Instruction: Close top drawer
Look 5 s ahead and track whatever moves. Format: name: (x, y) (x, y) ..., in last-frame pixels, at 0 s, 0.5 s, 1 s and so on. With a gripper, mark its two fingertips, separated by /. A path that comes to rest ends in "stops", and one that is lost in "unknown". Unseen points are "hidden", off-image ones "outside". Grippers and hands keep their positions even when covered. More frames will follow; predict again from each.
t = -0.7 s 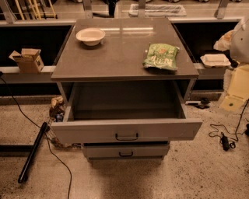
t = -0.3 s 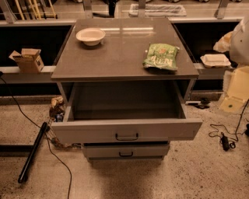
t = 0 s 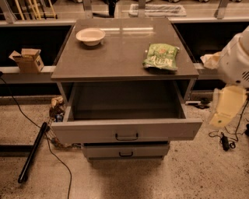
gray drawer with black handle: (126, 112) (126, 112) (126, 112) (126, 112) (126, 112) (126, 112) (126, 112) (126, 112) (126, 111) (126, 108) (126, 103)
robot gripper with yellow fingers: (202, 60)/(212, 126) (188, 94)/(197, 152) (181, 110)/(189, 163) (176, 123)/(183, 168) (170, 139)/(174, 161) (166, 146)/(167, 151) (162, 139)/(164, 142) (163, 139)/(164, 143) (163, 135)/(165, 148) (164, 125)/(168, 156) (162, 115)/(166, 149)

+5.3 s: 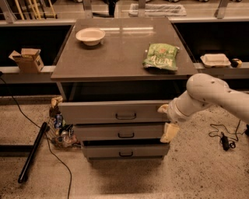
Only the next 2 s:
gray drawer with black handle: (126, 100) (126, 98) (125, 96) stops
robot gripper with yellow fingers: (158, 110)/(163, 141) (159, 107)/(164, 137) (159, 103)/(165, 134) (162, 100)/(168, 132) (170, 97)/(174, 134)

